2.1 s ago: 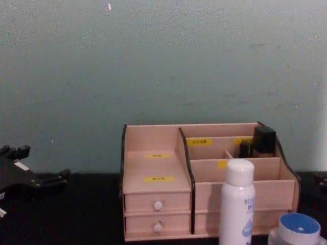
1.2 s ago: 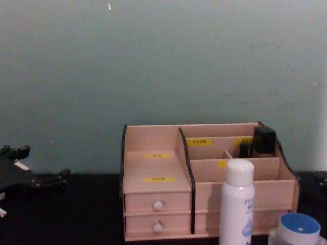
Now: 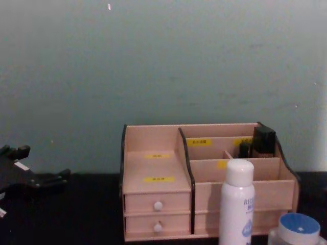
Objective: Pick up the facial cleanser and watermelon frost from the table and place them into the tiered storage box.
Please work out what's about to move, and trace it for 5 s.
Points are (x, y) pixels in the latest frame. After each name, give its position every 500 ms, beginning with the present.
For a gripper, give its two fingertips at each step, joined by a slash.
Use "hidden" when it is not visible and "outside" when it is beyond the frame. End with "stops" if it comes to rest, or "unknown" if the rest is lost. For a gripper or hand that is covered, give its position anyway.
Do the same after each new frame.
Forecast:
white spray bottle: (237, 215) (237, 215) (237, 215) (237, 215) (237, 215) (237, 215) (237, 215) (237, 215) (238, 214) (239, 214) (237, 191)
robot's right gripper: (326, 193)/outside (284, 201)/(317, 171) (261, 215)/(292, 186) (243, 222)/(274, 195) (228, 217)/(259, 193) (221, 214)/(252, 191) (216, 214)/(247, 192) (217, 214)/(247, 192) (222, 209)/(241, 195) (223, 209)/(241, 196) (221, 197)/(239, 184)

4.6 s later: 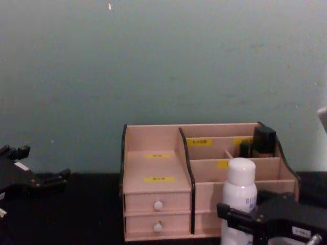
white spray bottle: (239, 214) (237, 186) (234, 140) (230, 116) (225, 109) (219, 112) (216, 117) (216, 123) (216, 132) (216, 136) (216, 136)
robot's right gripper: (223, 209)/(241, 196) (221, 187)/(238, 175) (217, 126)/(236, 119) (217, 108)/(236, 102) (211, 106)/(229, 100) (203, 110)/(221, 104) (203, 114)/(220, 108) (203, 121)/(221, 115) (202, 129)/(220, 124) (203, 133)/(220, 127) (202, 132)/(220, 127)

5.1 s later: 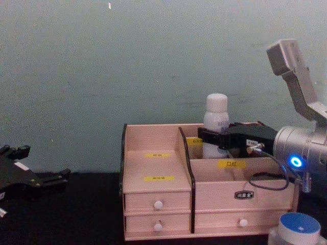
white spray bottle: (216, 136) (215, 142) (214, 145) stops
robot's right gripper: (202, 132)/(221, 127) (197, 134)/(226, 125) (198, 129)/(228, 119) (224, 118)/(254, 105) (276, 147)/(306, 131) (297, 193)/(326, 177) (295, 221)/(325, 204) (292, 233)/(321, 216) (290, 238)/(319, 221) stops

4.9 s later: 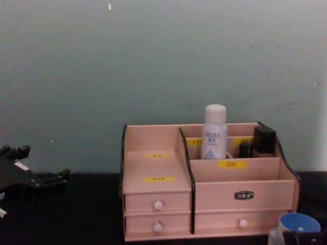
cream jar with blue lid: (298, 242) (298, 241) (299, 241) (298, 240) (295, 237) (268, 211) (232, 179) (199, 161) (175, 154) (161, 153) (154, 155)
robot's right gripper: (288, 238)/(318, 221) (288, 238)/(318, 221) (291, 235)/(314, 223) (292, 235)/(313, 223) (290, 231)/(311, 219) (265, 209)/(284, 196) (224, 174)/(243, 161) (191, 154)/(211, 142) (168, 149)/(188, 137) (153, 148)/(172, 137) (146, 149)/(166, 139)

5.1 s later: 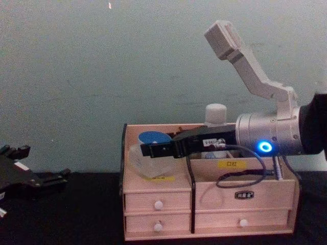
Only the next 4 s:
robot's right gripper: (145, 150)/(165, 139) (145, 151)/(165, 141) (145, 151)/(165, 142) (145, 152)/(165, 142) (142, 153)/(169, 140) (145, 145)/(174, 132) (186, 136)/(214, 121) (282, 155)/(312, 142) outside

